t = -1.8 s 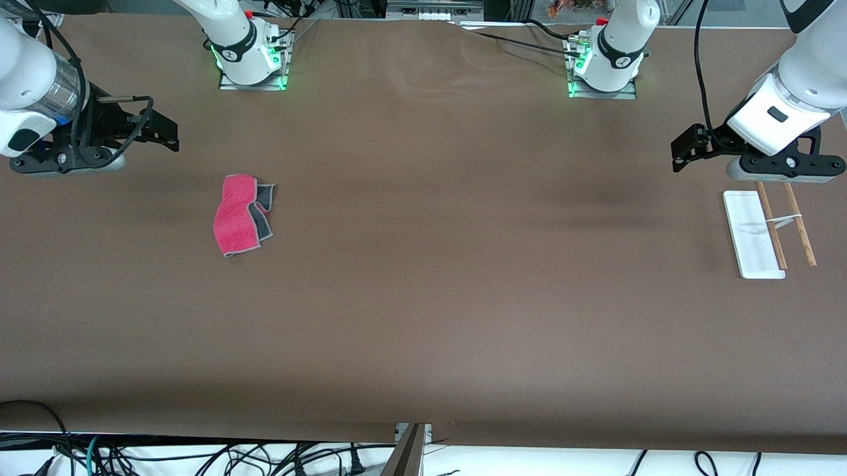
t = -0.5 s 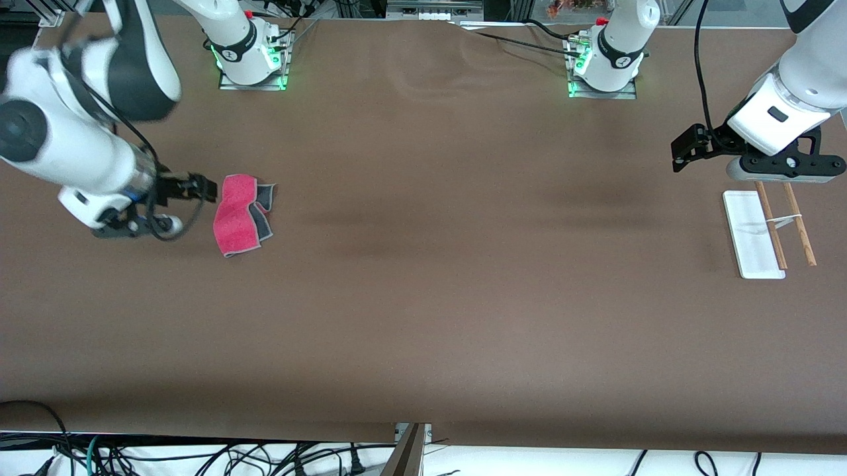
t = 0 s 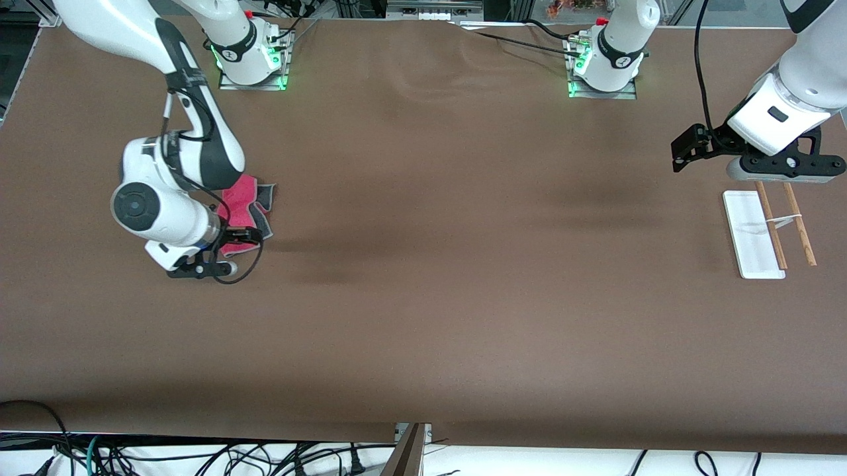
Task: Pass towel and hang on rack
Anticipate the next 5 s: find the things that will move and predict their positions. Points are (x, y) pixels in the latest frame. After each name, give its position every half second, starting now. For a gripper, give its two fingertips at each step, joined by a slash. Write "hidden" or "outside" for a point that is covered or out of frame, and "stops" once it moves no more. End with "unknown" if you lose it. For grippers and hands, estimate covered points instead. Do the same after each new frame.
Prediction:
pink and grey towel: (242, 214) (242, 214) (242, 214) (242, 214) (242, 214) (263, 217) (298, 217) (353, 201) (407, 185) (460, 175) (493, 170)
robot's left gripper: (678, 167)/(730, 169) (678, 167)/(730, 169) (678, 167)/(730, 169) (678, 167)/(730, 169) (678, 167)/(730, 169) (678, 167)/(730, 169) (678, 167)/(730, 169) (678, 167)/(730, 169) (677, 167)/(730, 170) (626, 170)/(669, 179) (581, 158)/(607, 187)
robot's right gripper: (216, 242)/(253, 241) (238, 248)/(267, 247) (244, 245)/(268, 244) (249, 244)/(265, 243) (255, 244)/(256, 244) (252, 239)/(253, 239) (271, 212)/(272, 212) (333, 172)/(333, 172) (397, 148)/(398, 149) (467, 130)/(467, 132) (509, 121)/(509, 123)

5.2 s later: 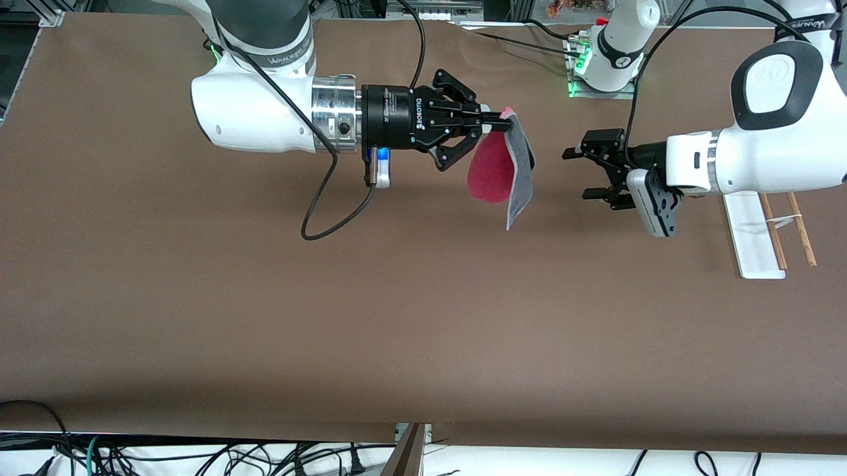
pink and grey towel: (502, 167) (498, 175) (501, 174) (505, 173) (512, 183) (550, 209) (640, 220) (744, 221) (768, 207) (773, 204) (775, 202)
robot's left gripper: (567, 155)/(585, 191) (537, 131)/(545, 177) (520, 135)/(528, 176) (517, 154)/(518, 162) (518, 158)/(518, 159) (553, 174)/(554, 175) (665, 194)/(666, 195) (770, 191)/(770, 192) (814, 176)/(814, 177) (846, 189)/(846, 189) (833, 208)/(834, 209)
robot's right gripper: (511, 121)/(511, 123) (521, 122)/(521, 124) (522, 129)/(522, 131) (523, 129)/(523, 131) (521, 120)/(522, 144) (500, 119)/(501, 174) (419, 152)/(429, 202) (341, 156)/(364, 193) (231, 156)/(266, 176) (163, 174)/(209, 179) (151, 174)/(199, 175)

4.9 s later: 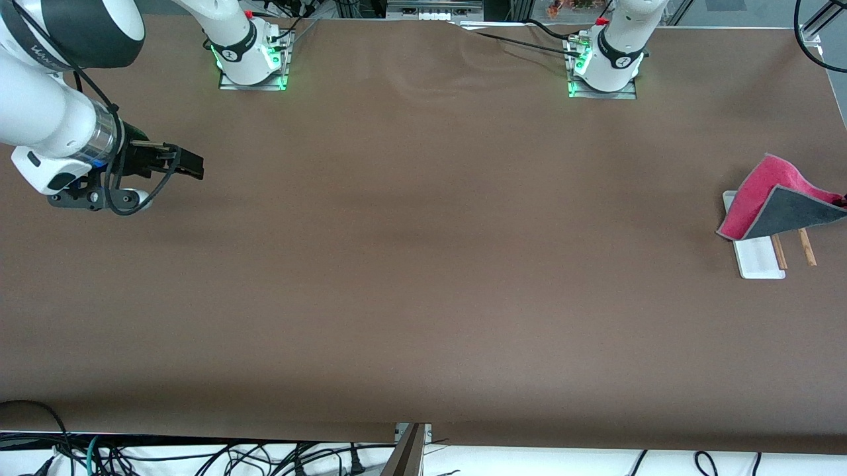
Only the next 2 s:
robot's left gripper: (835, 205)/(836, 205) (830, 209)/(842, 219) outside (813, 191)/outside (721, 193)/(772, 205)
robot's right gripper: (152, 174)/(200, 175) (149, 177)/(198, 178) (144, 179)/(194, 180) (144, 192)/(194, 193) (147, 201)/(197, 201)

